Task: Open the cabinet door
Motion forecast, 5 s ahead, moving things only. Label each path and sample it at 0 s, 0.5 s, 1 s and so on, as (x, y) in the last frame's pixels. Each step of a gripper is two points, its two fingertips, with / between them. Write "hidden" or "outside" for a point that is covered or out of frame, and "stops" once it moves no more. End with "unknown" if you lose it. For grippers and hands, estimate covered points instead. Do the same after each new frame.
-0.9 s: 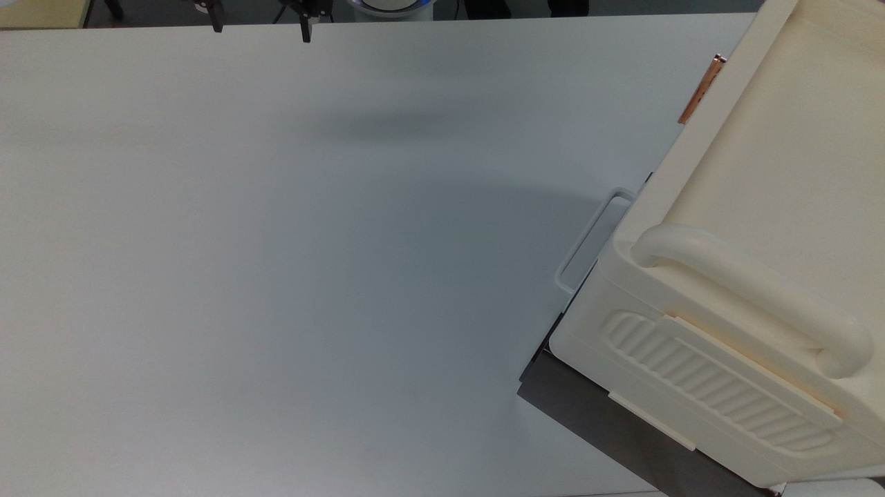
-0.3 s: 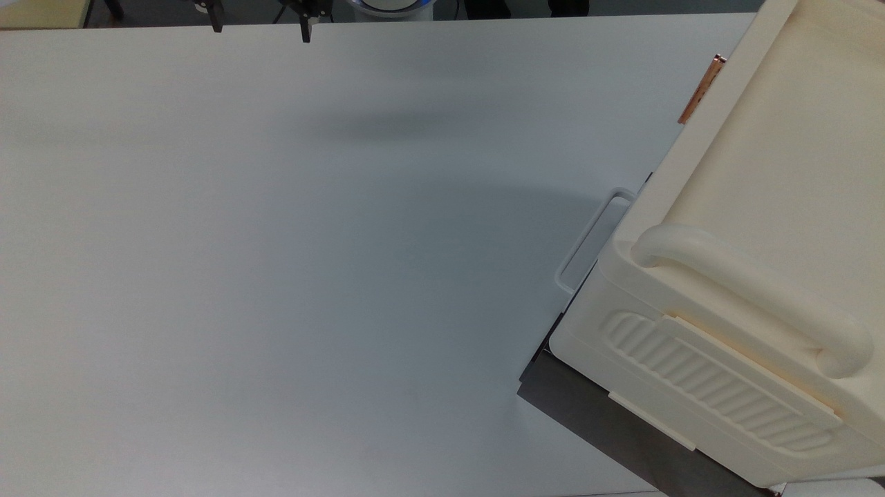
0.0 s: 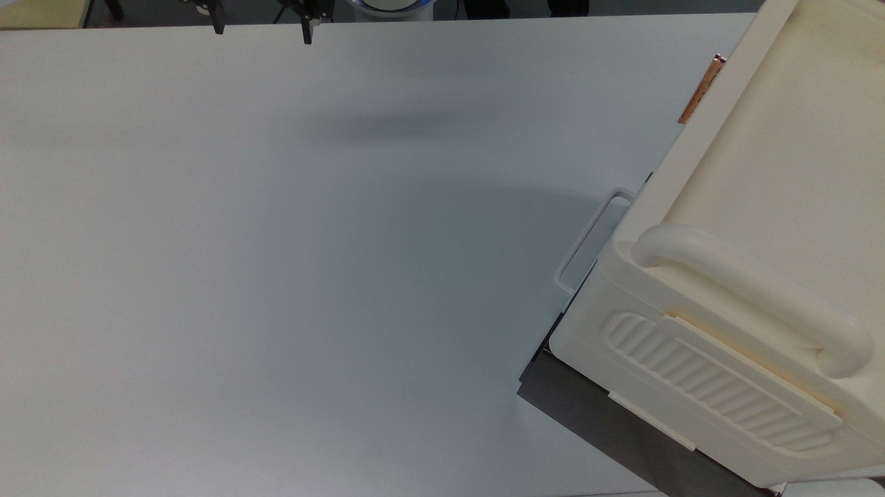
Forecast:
cream cabinet door with copper handle: (661, 162) (661, 162) (661, 162) (661, 162) (661, 162) (664, 163) (664, 163) (664, 163) (653, 159) (602, 153) (548, 159)
gripper: (226, 28)/(306, 38) (293, 50)/(372, 51) (468, 62)/(545, 42) (632, 107)/(690, 71) (681, 107)/(717, 75) (687, 104)/(717, 75) (686, 98)/(718, 70) (704, 86)/(718, 74) (698, 78)/(707, 69) (566, 41)/(596, 21) outside

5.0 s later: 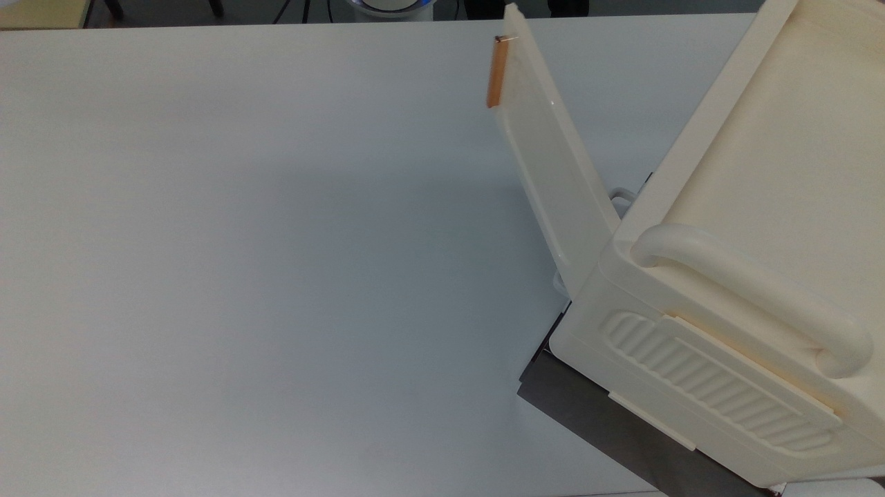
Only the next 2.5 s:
cream cabinet door with copper handle: (550, 157) (521, 170) (482, 203) (461, 234) (465, 224) (472, 211)
gripper: outside (530, 5)/outside (400, 67)/(472, 41) (345, 75)/(416, 62) (305, 50)/(387, 47) (281, 25)/(362, 28)

